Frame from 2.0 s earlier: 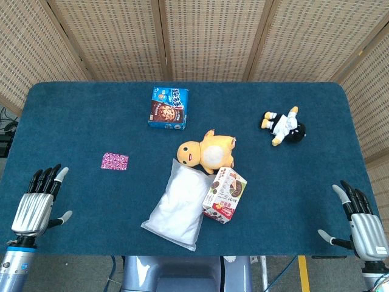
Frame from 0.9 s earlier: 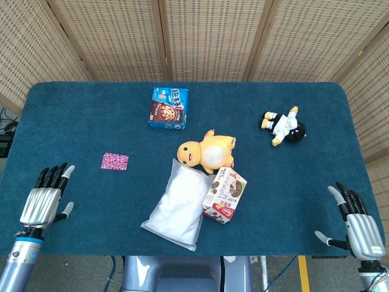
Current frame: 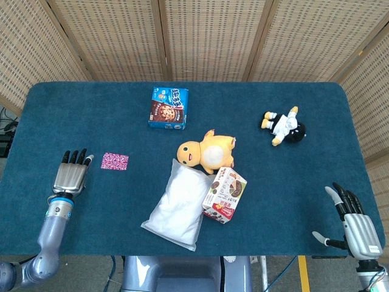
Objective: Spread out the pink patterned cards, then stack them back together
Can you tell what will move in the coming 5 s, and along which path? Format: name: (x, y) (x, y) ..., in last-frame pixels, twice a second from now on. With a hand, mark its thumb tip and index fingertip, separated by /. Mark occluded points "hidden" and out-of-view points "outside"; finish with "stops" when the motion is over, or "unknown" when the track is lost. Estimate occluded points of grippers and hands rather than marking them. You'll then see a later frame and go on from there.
pink patterned card: (114, 161) (114, 161) (114, 161) (114, 161) (112, 161) (103, 162) (89, 165) (83, 165) stops
left robot hand: (83, 176)/(92, 156) (95, 175)/(103, 158) (104, 177)/(111, 162) (111, 179)/(117, 164) (109, 180)/(115, 165) (94, 181)/(99, 165) (78, 182)/(83, 166) (82, 178)/(89, 157) (100, 179)/(107, 162) (104, 180)/(110, 164) (103, 182)/(109, 165)

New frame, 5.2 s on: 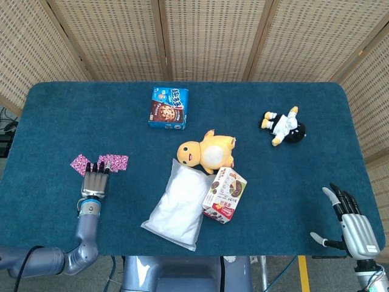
pink patterned card: (109, 164) (108, 169) (108, 173) (109, 179) stops
left robot hand: (103, 183)/(109, 165) (102, 188)/(109, 170) (101, 192)/(108, 174) (100, 197)/(109, 179) (99, 191)/(107, 166) (95, 201)/(97, 162) (88, 206)/(87, 164) (88, 201)/(88, 164) (99, 186)/(101, 155) (105, 173)/(108, 146) (108, 169)/(111, 145)
right robot hand: (311, 234)/(323, 188) (310, 234)/(322, 189) (310, 234)/(322, 189) (311, 234)/(323, 188) (312, 233)/(324, 188) (314, 232)/(326, 187) (315, 232)/(327, 187) (314, 232)/(326, 187) (312, 232)/(324, 187) (312, 230)/(325, 185) (315, 224)/(331, 181)

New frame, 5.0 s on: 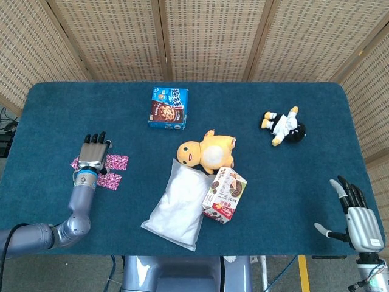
left robot hand: (108, 169)/(111, 145) (111, 170)/(115, 146) (111, 170)/(114, 148) (112, 170)/(115, 149) (114, 170)/(118, 149) stops

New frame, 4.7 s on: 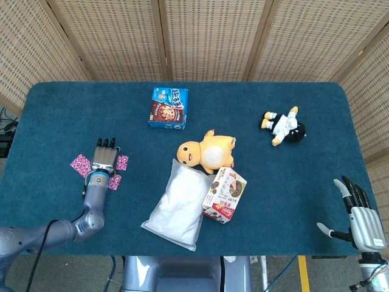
pink patterned card: (116, 162) (116, 162) (116, 162) (115, 162) (114, 162) (110, 160) (100, 157) (91, 158) (83, 159) (79, 161) (78, 163)
left robot hand: (115, 170)/(119, 151) (114, 170)/(119, 152) (114, 170)/(118, 152) (114, 170)/(118, 152) (112, 171)/(116, 152) (107, 169)/(111, 150) (97, 166)/(102, 147) (87, 167)/(93, 147) (77, 167)/(85, 148) (72, 169)/(82, 150) (71, 171)/(81, 153)

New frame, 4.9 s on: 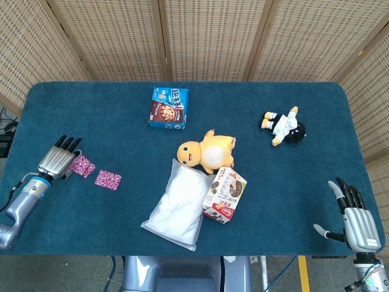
left robot hand: (70, 171)/(81, 153) (72, 172)/(83, 154) (73, 172)/(86, 154) (73, 172)/(85, 154) (71, 172)/(84, 153) (77, 172)/(88, 151) (93, 178)/(103, 158) (100, 186)/(110, 166) (101, 188)/(110, 168) stops

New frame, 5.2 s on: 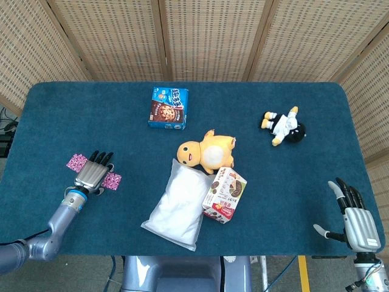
pink patterned card: (108, 179) (108, 179) (108, 179) (108, 179) (108, 180) (108, 179) (104, 170) (88, 161) (76, 161) (76, 163) (79, 166)
left robot hand: (103, 189)/(112, 169) (103, 189)/(113, 169) (103, 188)/(113, 169) (103, 188)/(112, 170) (103, 188)/(112, 170) (103, 187)/(111, 169) (98, 178)/(107, 159) (82, 169)/(90, 150) (68, 168)/(77, 150) (68, 170)/(80, 152) (70, 172)/(82, 155)

